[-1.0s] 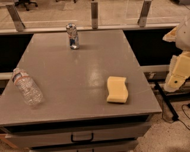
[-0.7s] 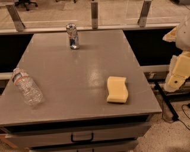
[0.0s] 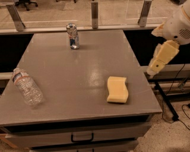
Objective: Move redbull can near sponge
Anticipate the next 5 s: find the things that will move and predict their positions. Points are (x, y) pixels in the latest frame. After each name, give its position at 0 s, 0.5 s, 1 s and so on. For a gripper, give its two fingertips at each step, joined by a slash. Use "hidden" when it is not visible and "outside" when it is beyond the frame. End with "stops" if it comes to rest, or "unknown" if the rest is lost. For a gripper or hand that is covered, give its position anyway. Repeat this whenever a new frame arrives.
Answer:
dented redbull can: (73, 37) (73, 37) (73, 37) (73, 37) (73, 37) (73, 37) (73, 37) (73, 37) (73, 37) (73, 36) (77, 33)
yellow-fingered robot gripper: (150, 72)/(152, 33) (137, 65)/(141, 30) (125, 58)/(130, 27) (113, 52)/(121, 26) (104, 50)/(116, 26) (94, 45)/(111, 24) (85, 42)/(104, 23) (77, 40)/(94, 23) (70, 39)/(87, 22) (69, 37)/(77, 28) (73, 35)/(78, 28)

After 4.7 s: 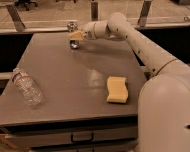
dented redbull can: (73, 35) (79, 32) (90, 32) (101, 34) (110, 40) (114, 48) (114, 54) (113, 59) (113, 60) stops
yellow-fingered robot gripper: (69, 37)/(74, 29) (74, 34)/(79, 27) (84, 33)/(89, 27) (96, 36)/(100, 29) (103, 42)/(108, 34) (107, 49)/(112, 41) (108, 56)/(113, 48) (107, 62)/(113, 52) (105, 65)/(116, 52) (110, 72)/(128, 51) (120, 74)/(149, 53)

